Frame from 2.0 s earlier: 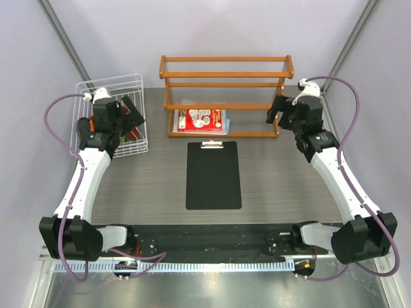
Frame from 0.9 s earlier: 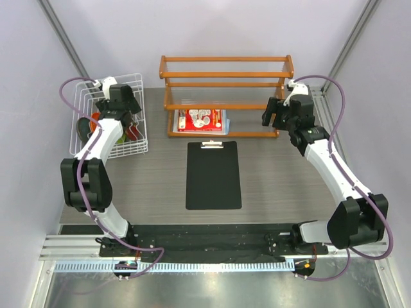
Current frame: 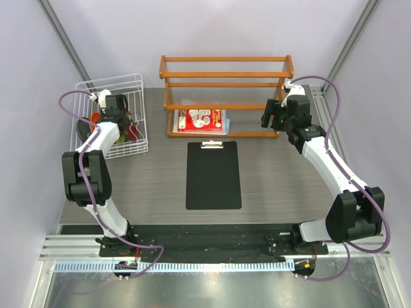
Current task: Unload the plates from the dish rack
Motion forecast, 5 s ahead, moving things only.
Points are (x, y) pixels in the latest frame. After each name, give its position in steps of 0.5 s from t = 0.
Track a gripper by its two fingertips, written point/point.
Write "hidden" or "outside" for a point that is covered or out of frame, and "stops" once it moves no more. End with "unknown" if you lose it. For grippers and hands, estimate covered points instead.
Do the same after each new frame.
red floral plate: (130, 126) (122, 114) (129, 110) (178, 133) (197, 132) (203, 138) (246, 145) (258, 155) (258, 162) stops
robot's left gripper: (120, 124)/(122, 123) (119, 122)/(120, 122) (112, 108)/(113, 107) (167, 137)/(168, 137) (187, 134)/(188, 134) (192, 141)/(193, 140) (152, 134)/(174, 128) (119, 133)/(141, 124) (115, 136)/(137, 127) (109, 137)/(129, 126) (101, 128)/(117, 119)
robot's right gripper: (263, 119)/(281, 120) (262, 119)/(280, 121) (252, 122)/(268, 123) (220, 134)/(232, 134) (213, 140)/(221, 142) (214, 141)/(215, 141) (268, 141)/(269, 142) (269, 163)/(270, 164) (268, 169)/(273, 172) (272, 171)/(284, 178) (278, 157)/(290, 163)

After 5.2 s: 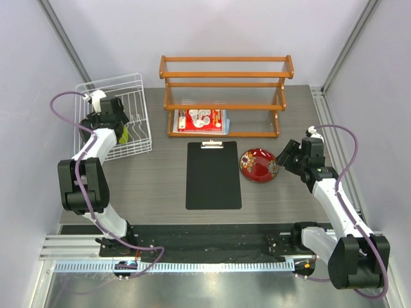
lime green plate: (117, 127) (117, 127) (117, 126) (118, 124) (140, 120) (190, 134) (213, 143) (220, 146) (242, 155) (258, 163) (259, 164)
robot's left gripper: (104, 128)/(118, 119) (107, 126)/(114, 121) (109, 127)/(111, 125) (111, 127)/(111, 127) (118, 121)/(119, 121) (186, 143)/(186, 143) (203, 148)/(203, 148) (206, 147)/(207, 147) (170, 141)/(192, 137) (130, 139)/(152, 131) (125, 140)/(147, 131)
robot's right gripper: (277, 159)/(289, 165) (277, 160)/(288, 166) (276, 161)/(286, 167) (275, 161)/(286, 167) (270, 148)/(281, 153) (237, 139)/(247, 142) (229, 139)/(237, 142) (233, 144)/(234, 145) (268, 150)/(268, 150) (272, 165)/(273, 165) (268, 163)/(278, 169)

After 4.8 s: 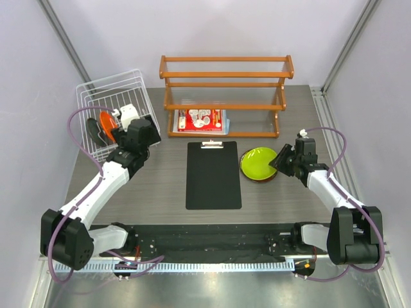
orange plate: (110, 127) (110, 127) (110, 127) (110, 127) (111, 127) (110, 125) (117, 119) (180, 134) (217, 150) (223, 152) (225, 150)
robot's left gripper: (128, 139)/(150, 131) (117, 137)/(138, 126) (102, 139)/(121, 127) (98, 132)/(115, 120) (104, 130)/(109, 127) (105, 129)/(105, 129) (98, 114)/(99, 113) (171, 136)/(171, 135) (209, 152)/(210, 152) (214, 153)/(215, 153) (215, 149)/(215, 149)
robot's right gripper: (270, 164)/(276, 167) (270, 158)/(285, 166) (270, 158)/(285, 165) (268, 160)/(281, 166) (268, 160)/(279, 165) (267, 160)/(278, 165) (267, 155)/(278, 160) (246, 146)/(256, 150) (232, 146)/(240, 149) (233, 147)/(242, 151) (233, 150)/(240, 153)

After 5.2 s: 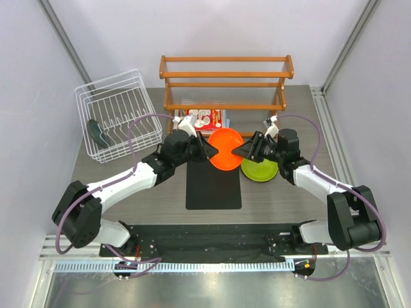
orange plate: (225, 149) (237, 151) (258, 158) (259, 161) stops
robot's left gripper: (217, 150)/(217, 150) (205, 155)/(221, 152) (156, 141)/(180, 136) (136, 141)/(160, 135) (100, 136)/(121, 124) (88, 137)/(106, 124) (91, 137)/(105, 126) (92, 136)/(101, 128) (93, 135)/(96, 132) (95, 135)/(96, 134) (87, 125)/(88, 124)
robot's right gripper: (233, 151)/(237, 153) (245, 153)/(246, 153) (269, 163)/(270, 163) (263, 160)/(276, 168) (272, 149)/(290, 157) (268, 151)/(286, 160) (265, 153)/(281, 161) (264, 154)/(278, 162) (263, 154)/(278, 161) (263, 154)/(278, 161) (264, 151)/(279, 158)

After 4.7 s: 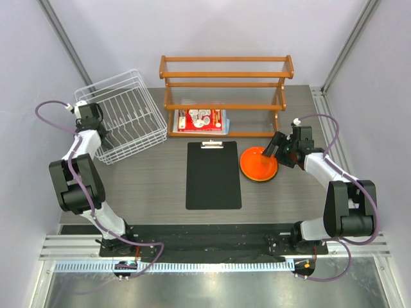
dark teal plate: (101, 135) (96, 121) (122, 119) (176, 141) (210, 155) (223, 156) (243, 155) (257, 159) (259, 162) stops
robot's left gripper: (95, 136)/(97, 135) (85, 122)/(86, 121) (114, 121)/(115, 120) (174, 144)/(175, 143) (203, 157)/(204, 156) (216, 157)/(217, 157) (206, 154)/(218, 150) (170, 150)/(190, 148) (160, 154)/(180, 150) (143, 154)/(165, 148) (116, 156)/(137, 148)
robot's right gripper: (263, 154)/(278, 161) (264, 150)/(279, 157) (262, 146)/(277, 152) (244, 149)/(258, 153) (233, 150)/(244, 155) (232, 155)/(235, 156) (249, 152)/(251, 153) (269, 161)/(270, 162) (261, 162)/(273, 168) (267, 147)/(287, 155) (274, 148)/(295, 156)

